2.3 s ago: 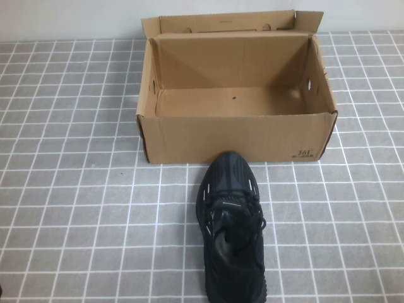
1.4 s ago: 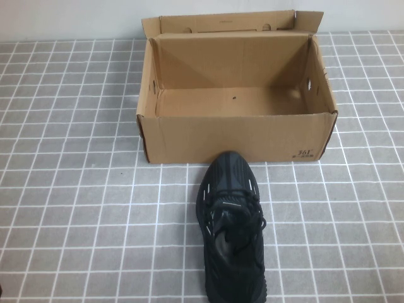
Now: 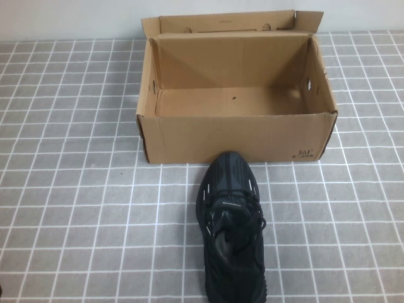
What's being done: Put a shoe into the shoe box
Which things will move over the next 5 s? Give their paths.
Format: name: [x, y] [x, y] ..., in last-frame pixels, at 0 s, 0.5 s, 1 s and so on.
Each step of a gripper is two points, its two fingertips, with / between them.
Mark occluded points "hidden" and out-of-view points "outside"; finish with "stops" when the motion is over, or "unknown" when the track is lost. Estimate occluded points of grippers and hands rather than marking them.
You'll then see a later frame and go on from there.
black sneaker: [232, 230] [232, 230] [232, 230] [232, 230] [232, 230] [232, 230] [241, 238] [253, 229] [244, 177] [227, 170] [203, 148]
robot's right gripper: outside [333, 193]/[333, 193] [240, 233]/[248, 206] [224, 227]/[233, 193] [226, 215]/[231, 191] [228, 212]/[231, 197] [236, 212]/[237, 211] [253, 190]/[253, 189] [246, 102]/[247, 101] [228, 103]/[228, 102] [213, 80]/[214, 80]

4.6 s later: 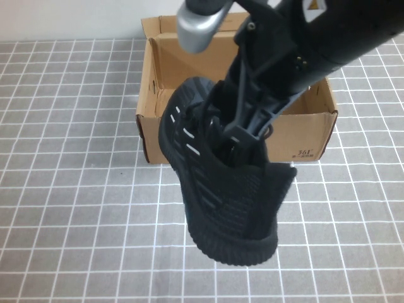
black sneaker: [223, 172] [198, 141] [212, 114] [236, 99] [238, 99] [237, 100] [238, 99] [240, 96] [244, 93] [242, 89] [234, 74]
robot's left gripper: outside outside [15, 154]/[15, 154] [112, 76]/[113, 76] [182, 61]/[208, 85] [186, 68]/[221, 101] [187, 89]/[219, 117] [196, 76]/[227, 107] [207, 88]/[223, 105] [205, 88]/[209, 92] [203, 72]/[206, 75]
robot's right gripper: [222, 102]/[223, 101] [208, 71]/[209, 71] [220, 52]/[221, 52] [254, 52]/[255, 52] [250, 54]/[250, 54] [250, 54]/[250, 54] [249, 54]/[250, 54] [249, 54]/[249, 54] [245, 56]/[245, 55] [239, 55]/[246, 52] [248, 16]/[265, 10]

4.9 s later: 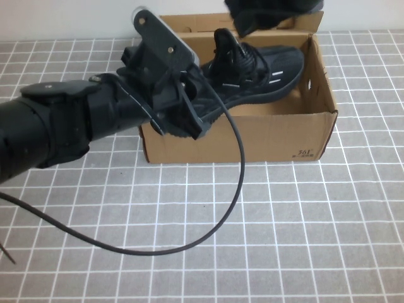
black sneaker: [232, 83] [243, 37] [270, 76] [245, 59] [234, 61] [235, 67] [236, 75] [234, 81] [231, 86] [228, 90] [227, 92]
robot's left gripper: [202, 78]/[205, 81] [212, 30]/[214, 33] [239, 63]/[242, 66] [217, 34]/[219, 37] [214, 43]/[215, 46] [214, 51]/[215, 54] [211, 64]/[212, 67] [212, 69]/[213, 72] [207, 70]/[207, 73] [194, 51]/[206, 69] [195, 15]/[217, 20]
robot's right gripper: [240, 29]/[262, 21] [318, 73]/[318, 73] [402, 144]/[402, 144] [403, 144]/[403, 144] outside outside outside outside outside outside outside

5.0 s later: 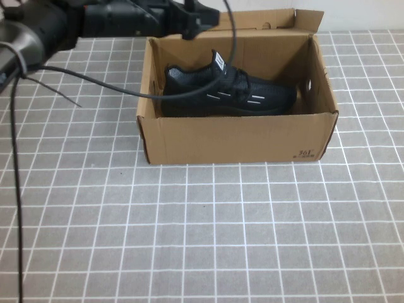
robot's left gripper: [195, 15]/[217, 20] [207, 45]/[232, 43] [208, 67]/[228, 64] [209, 75]/[228, 71] [224, 65]/[224, 65] [234, 63]/[234, 63] [228, 53]/[230, 54] [218, 39]/[241, 47] [223, 10]/[235, 15] [212, 25]/[212, 25] [84, 13]/[84, 13]

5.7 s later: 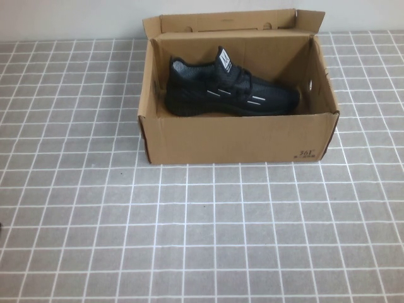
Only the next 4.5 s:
robot's left gripper: outside [6, 239]/[6, 239] [6, 239]/[6, 239] [6, 239]/[6, 239] [6, 239]/[6, 239] [6, 239]/[6, 239] [6, 239]/[6, 239] outside outside outside

